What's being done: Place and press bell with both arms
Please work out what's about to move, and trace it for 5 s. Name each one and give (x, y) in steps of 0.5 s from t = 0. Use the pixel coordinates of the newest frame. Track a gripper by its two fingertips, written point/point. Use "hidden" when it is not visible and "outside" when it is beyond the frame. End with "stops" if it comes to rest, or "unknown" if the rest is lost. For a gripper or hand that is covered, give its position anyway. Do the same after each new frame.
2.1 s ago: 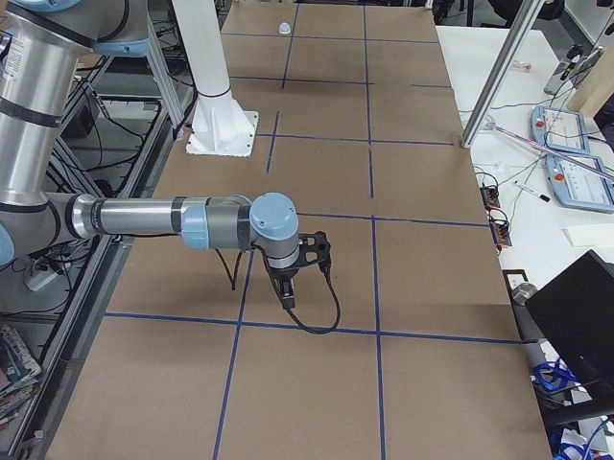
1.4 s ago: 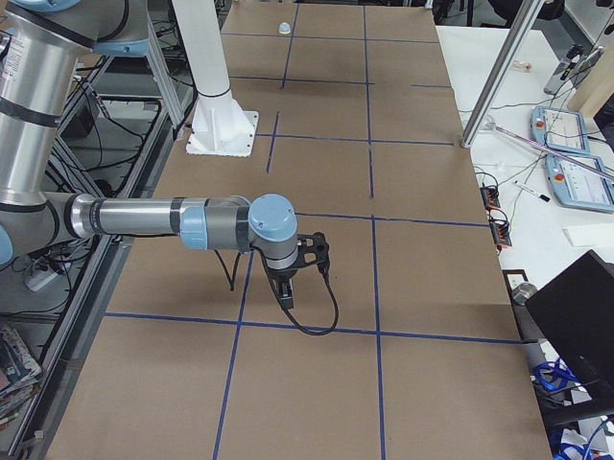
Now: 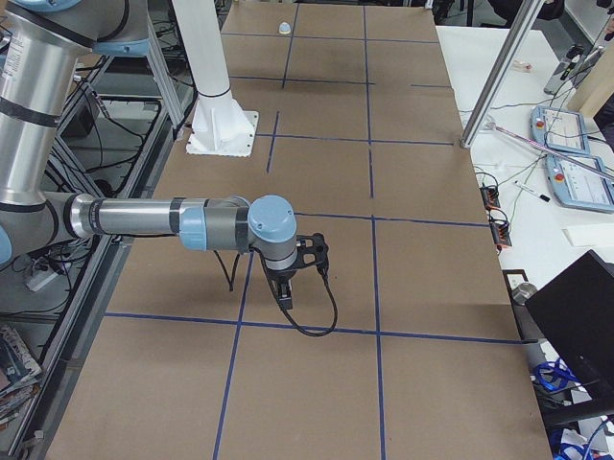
small blue and white bell: (285, 29) (285, 29) (285, 29) (285, 29) (285, 29) (285, 29) (285, 29) (285, 29) (291, 34) (302, 44) (313, 64)
robot's left gripper: outside (309, 9)/(305, 16) (304, 20)/(300, 27) (299, 27)/(295, 34) (290, 27)/(286, 34) (286, 30)/(282, 37) (285, 30)/(281, 37) (284, 30)/(280, 37) (286, 34)/(283, 39) (299, 42)/(297, 46) (306, 77)/(307, 79)

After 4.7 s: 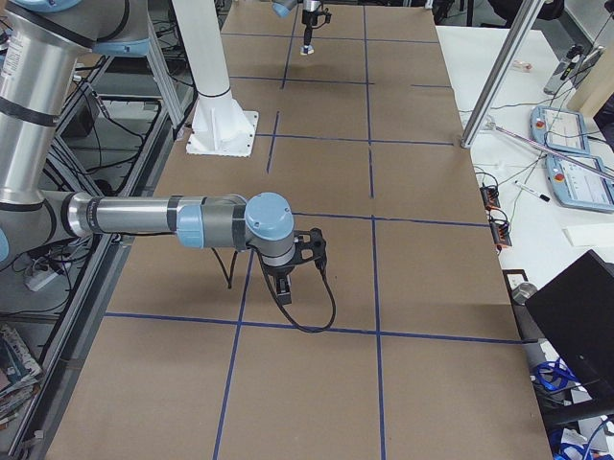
small blue and white bell: (307, 49) (319, 76) (330, 104) (342, 132) (342, 135) (342, 136) (342, 137) hidden (342, 137) stops
robot's left gripper: (304, 56)/(303, 59) (312, 93)/(314, 97) (332, 123)/(336, 131) (337, 134)/(341, 143) (337, 135)/(341, 144) (336, 131)/(343, 144) (336, 120)/(343, 131) (326, 99)/(332, 108) (324, 80)/(330, 88) (320, 64)/(324, 72) (317, 62)/(322, 72)
robot's right gripper: (281, 264)/(285, 297) (279, 266)/(283, 298) (276, 268)/(280, 301) (273, 268)/(276, 301) (270, 270)/(274, 303) (271, 268)/(274, 301) (287, 250)/(290, 283) (334, 180)/(335, 207) (333, 123)/(329, 142) (337, 115)/(332, 128) (340, 122)/(340, 122)

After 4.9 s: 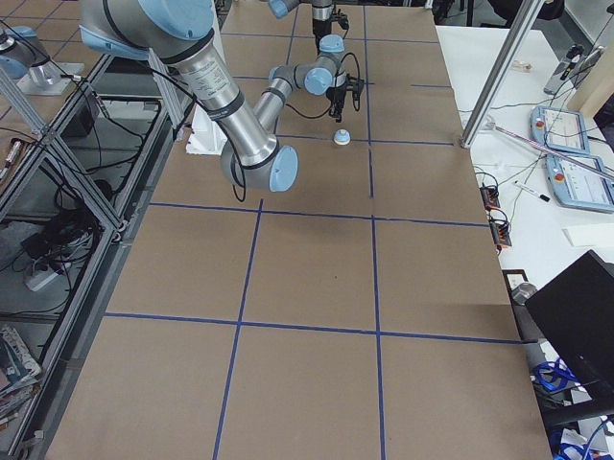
robot's left gripper: (318, 63)/(322, 71) (317, 62)/(321, 72) (316, 62)/(321, 72) (317, 62)/(322, 71) (317, 62)/(322, 71) (316, 61)/(321, 70) (316, 60)/(320, 69) (316, 60)/(320, 69) (316, 60)/(320, 70) (317, 58)/(319, 67) (322, 36)/(319, 46)
robot's right gripper: (339, 121)/(338, 123) (343, 125)/(343, 125) (342, 129)/(342, 129) (341, 130)/(341, 130) (343, 130)/(343, 130) (343, 131)/(343, 131) (342, 133)/(342, 133) (342, 131)/(342, 131) (340, 127)/(340, 127) (336, 147)/(335, 148) (338, 174)/(336, 192)

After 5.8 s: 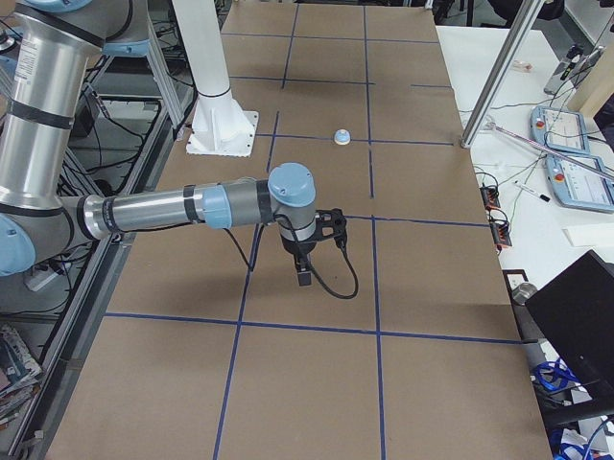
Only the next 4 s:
robot's left gripper: outside/(321, 4) outside outside outside outside outside outside stops
robot's right gripper: (300, 251)/(304, 282) (281, 269)/(285, 302) (279, 275)/(283, 307) stops

